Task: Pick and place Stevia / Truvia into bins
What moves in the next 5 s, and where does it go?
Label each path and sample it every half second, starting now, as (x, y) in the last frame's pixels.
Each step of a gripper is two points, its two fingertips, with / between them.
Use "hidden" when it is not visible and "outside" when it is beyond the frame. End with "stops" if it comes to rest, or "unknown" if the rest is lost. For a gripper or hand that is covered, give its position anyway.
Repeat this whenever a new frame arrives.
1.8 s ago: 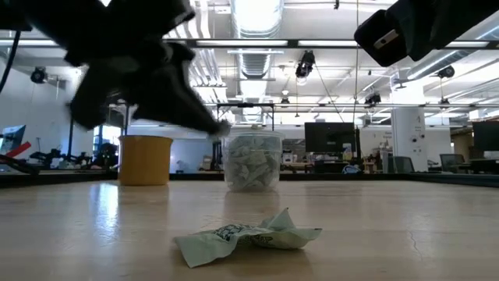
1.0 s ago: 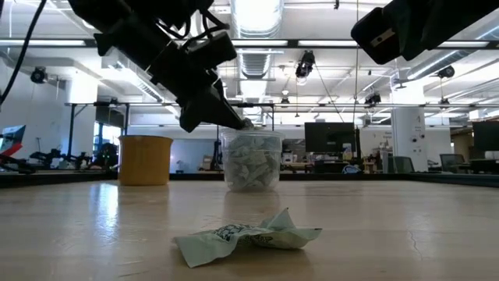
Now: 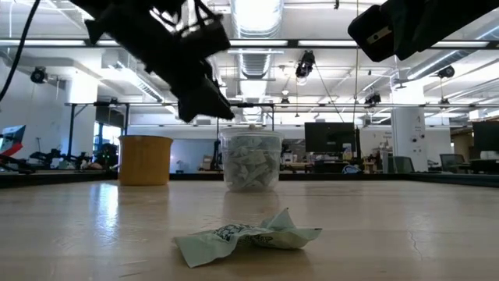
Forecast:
pale green printed sweetener packet: (247, 238) (247, 238) (247, 238) (247, 238) (238, 229) (231, 226) (242, 202) (248, 139) (247, 101) (248, 105) (250, 119)
robot's left gripper: (225, 108)/(229, 117) (187, 85)/(182, 89) (133, 91)/(117, 94) (128, 86)/(111, 88) (127, 87)/(111, 90) (127, 89)/(110, 92) (126, 89)/(110, 92) (127, 89)/(110, 92) (128, 87)/(112, 89) (129, 87)/(112, 89) (131, 84)/(115, 86)
robot's right gripper: (414, 50)/(403, 56) (392, 36)/(381, 41) (372, 31)/(358, 37) (304, 153)/(285, 154) (286, 238)/(237, 226) (280, 244)/(245, 234) (274, 229)/(269, 228) (264, 134)/(263, 134) (256, 90)/(256, 90) (257, 115)/(257, 114) (255, 121)/(255, 120)

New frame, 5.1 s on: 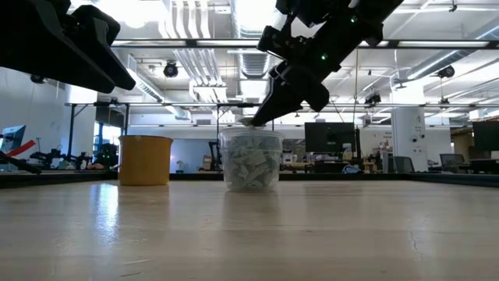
pale green printed sweetener packet: (250, 122) (251, 125) (251, 128) (252, 130) (251, 136) stops
robot's left gripper: (131, 84)/(115, 86) (131, 84)/(114, 86) (130, 85)/(114, 87) (129, 88)/(113, 91) (129, 88)/(113, 91) (129, 89)/(112, 91) (133, 81)/(116, 81) (178, 22)/(184, 25) outside outside (135, 25)/(130, 19)
robot's right gripper: (255, 122)/(255, 122) (254, 127)/(254, 127) (255, 129)/(254, 128) (250, 120)/(250, 118) (251, 132)/(252, 129) (249, 132)/(250, 129) (251, 108)/(252, 106) (290, 29)/(289, 31) (322, 18)/(321, 22) outside/(334, 2) outside/(371, 0)

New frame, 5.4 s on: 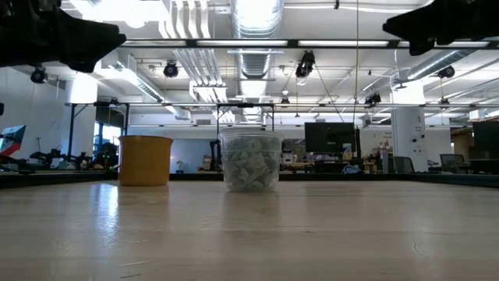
robot's left gripper: (127, 44)/(122, 38) (128, 64)/(122, 59) (128, 68)/(121, 62) (126, 75)/(118, 70) (124, 62)/(114, 57) (124, 68)/(114, 63) stops
robot's right gripper: (383, 28)/(380, 30) (396, 41)/(390, 45) (393, 57)/(389, 60) (394, 73)/(388, 76) (411, 45)/(405, 49) (404, 61)/(398, 64) stops

